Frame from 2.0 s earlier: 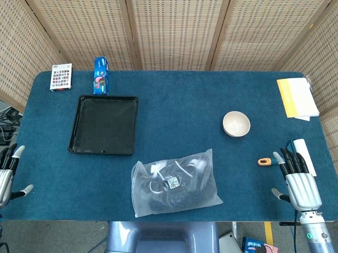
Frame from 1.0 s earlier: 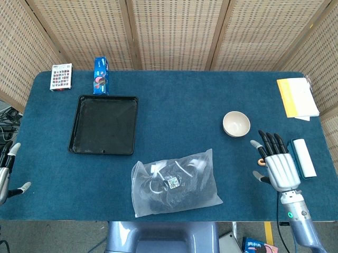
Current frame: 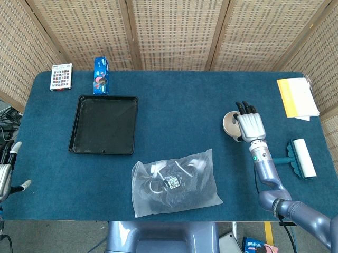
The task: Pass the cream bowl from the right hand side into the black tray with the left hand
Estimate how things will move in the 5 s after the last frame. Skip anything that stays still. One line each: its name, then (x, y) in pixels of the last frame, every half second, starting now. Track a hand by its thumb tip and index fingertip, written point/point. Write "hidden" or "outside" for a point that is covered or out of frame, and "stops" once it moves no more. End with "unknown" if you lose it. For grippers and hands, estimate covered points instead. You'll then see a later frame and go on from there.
cream bowl: (236, 124) (236, 124) (236, 124) (236, 123) (233, 121) (219, 121) (195, 122) (178, 123) (171, 124) stops
left robot hand: (30, 181)/(21, 142) (32, 181)/(23, 142) (34, 181)/(26, 142) (35, 180)/(27, 142) (35, 180)/(28, 142) (35, 180)/(28, 141) (34, 180)/(26, 142) (35, 181)/(27, 142) (36, 181)/(29, 143) (36, 181)/(29, 143) (40, 181)/(34, 142)
right robot hand: (234, 137)/(234, 122) (238, 141)/(238, 127) (237, 140)/(238, 128) (234, 137)/(235, 126) (231, 135)/(231, 124) (218, 135)/(216, 124) (199, 137)/(195, 123) (184, 137)/(180, 123) (178, 139)/(172, 123) (181, 139)/(170, 116) (202, 146)/(191, 115)

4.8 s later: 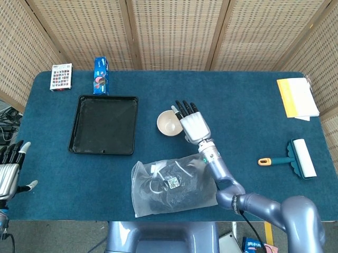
cream bowl: (171, 123) (171, 123) (171, 123) (171, 123) (171, 123) (171, 123) (171, 123) (170, 122) (162, 116) (129, 109) (105, 120)
left robot hand: (37, 181)/(30, 142) (45, 180)/(40, 141) (56, 171)/(52, 133) (88, 143)/(91, 117) (123, 135)/(132, 116) (148, 138)/(158, 120) (156, 137)/(165, 120) (160, 135)/(168, 120) (152, 131)/(160, 116) (119, 126)/(126, 110) (98, 137)/(103, 122)
right robot hand: (186, 137)/(172, 106) (226, 161)/(220, 128) (258, 180)/(259, 145) (260, 178)/(262, 142) (262, 176)/(266, 141) (264, 173)/(270, 138) (266, 172)/(274, 136) (267, 171)/(277, 135) (268, 172)/(278, 135) (266, 174)/(276, 138) (264, 175)/(274, 139)

